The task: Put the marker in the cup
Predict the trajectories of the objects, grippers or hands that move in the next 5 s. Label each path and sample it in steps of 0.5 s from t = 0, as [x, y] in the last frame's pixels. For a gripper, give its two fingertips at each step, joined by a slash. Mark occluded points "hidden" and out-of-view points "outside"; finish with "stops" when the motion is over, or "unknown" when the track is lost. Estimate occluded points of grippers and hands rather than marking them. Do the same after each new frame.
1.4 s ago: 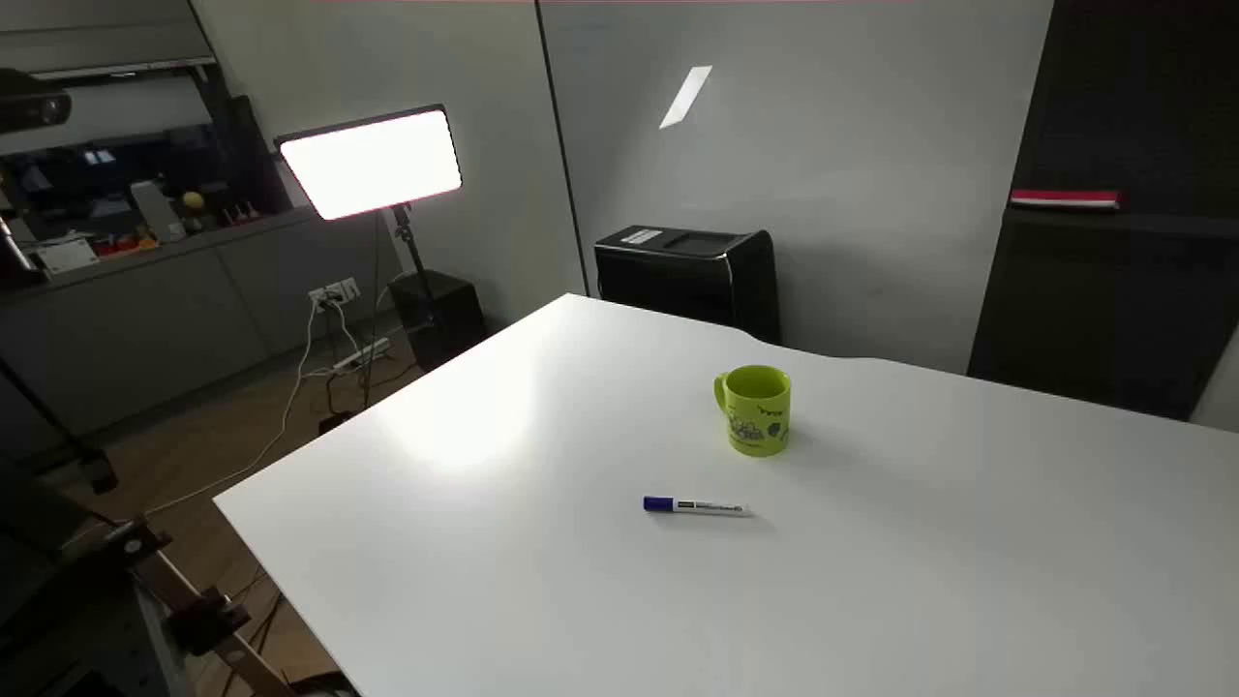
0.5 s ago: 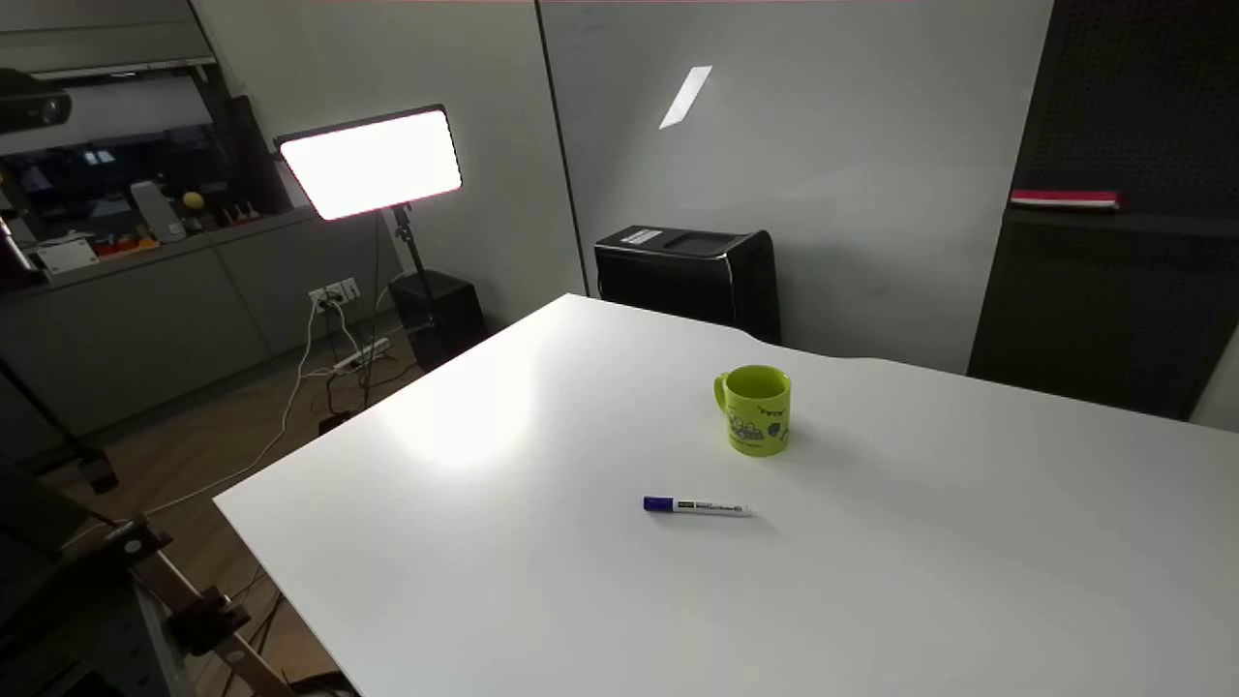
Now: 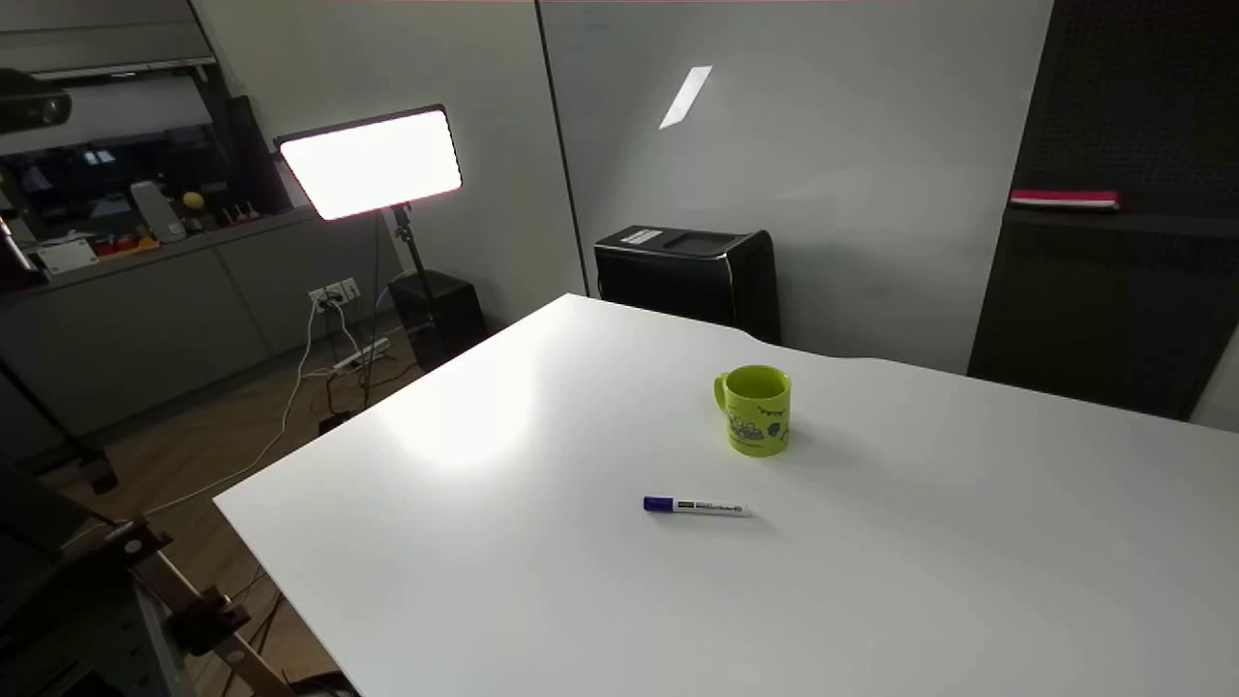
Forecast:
gripper: outside outside outside outside outside outside outside/[616, 13] [775, 252]/[688, 226] [747, 360]/[670, 324] stops

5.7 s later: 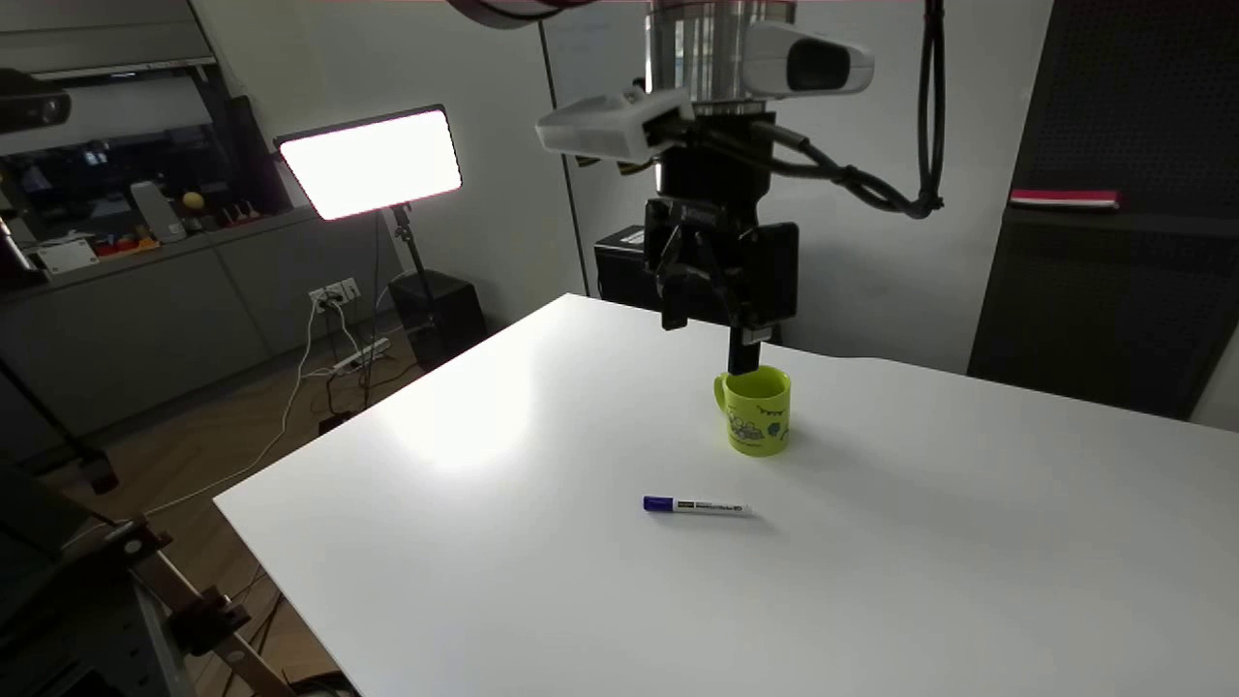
gripper: [743, 368]/[680, 328] [715, 400]/[690, 350] [704, 424]/[688, 378] [706, 474]/[695, 428] [722, 506]/[714, 458] [722, 512]/[719, 464] [719, 521]/[720, 472] [726, 522]/[727, 479] [752, 510]/[753, 493] [782, 502]/[782, 500] [757, 498]/[757, 471]

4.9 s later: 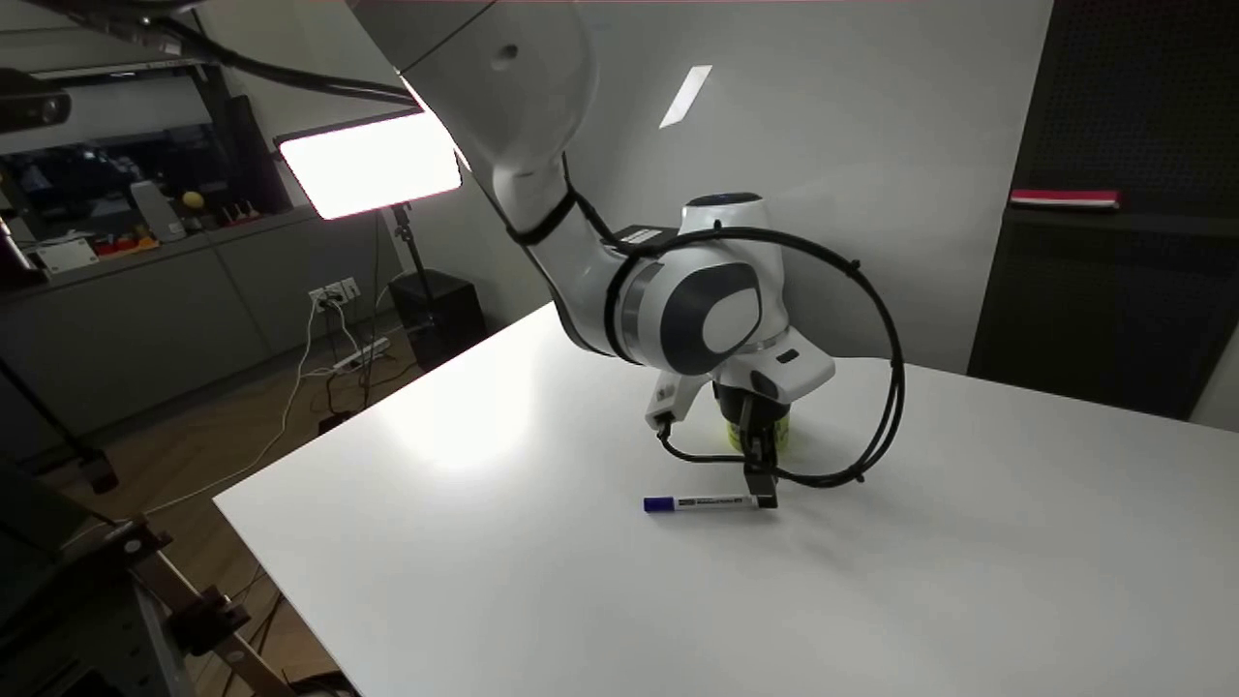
white marker with blue cap: [697, 503] [697, 503] [697, 503] [697, 502] [699, 499] [719, 490] [749, 446] [779, 378] [813, 330] [800, 323] [805, 339]
gripper: [769, 503]/[770, 481] [725, 487]/[723, 445] [702, 494]/[698, 449] [696, 520]/[694, 474] [701, 507]/[699, 485] [725, 498]/[725, 489] [758, 462]/[758, 452] [788, 383]/[787, 374] [827, 330]/[823, 322] [807, 326]/[803, 319] [816, 346]/[811, 340]

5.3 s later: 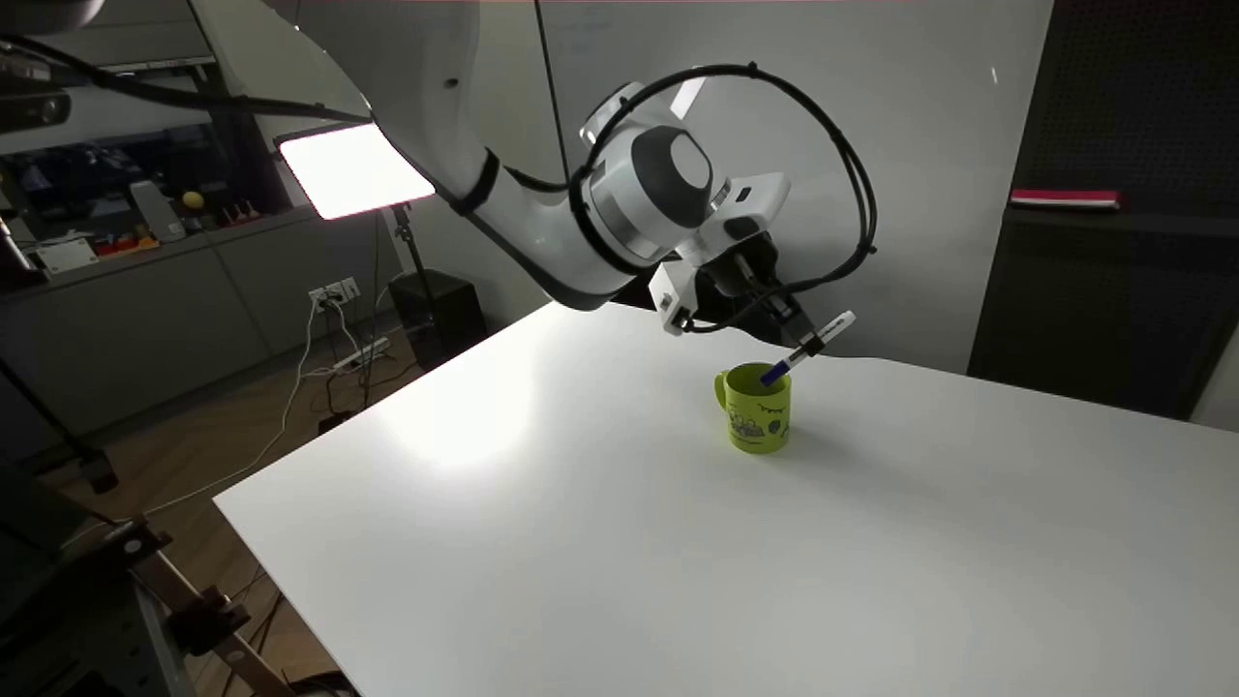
white marker with blue cap: [807, 348] [805, 345] [809, 348] [826, 363] [831, 370] [829, 374] [826, 378] [825, 379] [817, 386] [798, 403] [798, 403]
green mug: [755, 409] [755, 409] [755, 409] [770, 414] [779, 417] stops
gripper: [815, 347]/[810, 342] [806, 329]/[801, 324] [817, 347]/[813, 342] [836, 364]/[831, 359] [843, 363]/[838, 358] [826, 381]/[823, 376] [830, 379]/[826, 374] [830, 382]/[827, 377] [833, 386]/[825, 374] [831, 388]/[815, 364] [734, 337]/[718, 317]

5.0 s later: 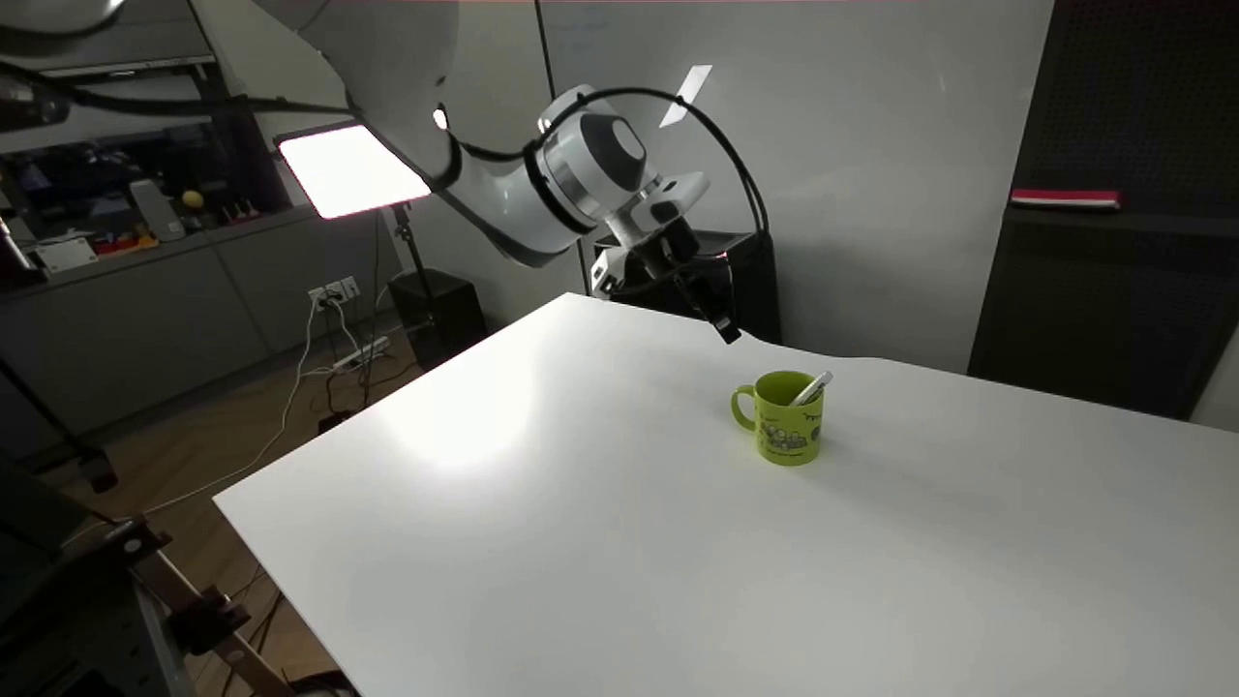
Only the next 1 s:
gripper: [734, 337]/[718, 317] [676, 298]/[648, 286] [620, 316]/[580, 304]

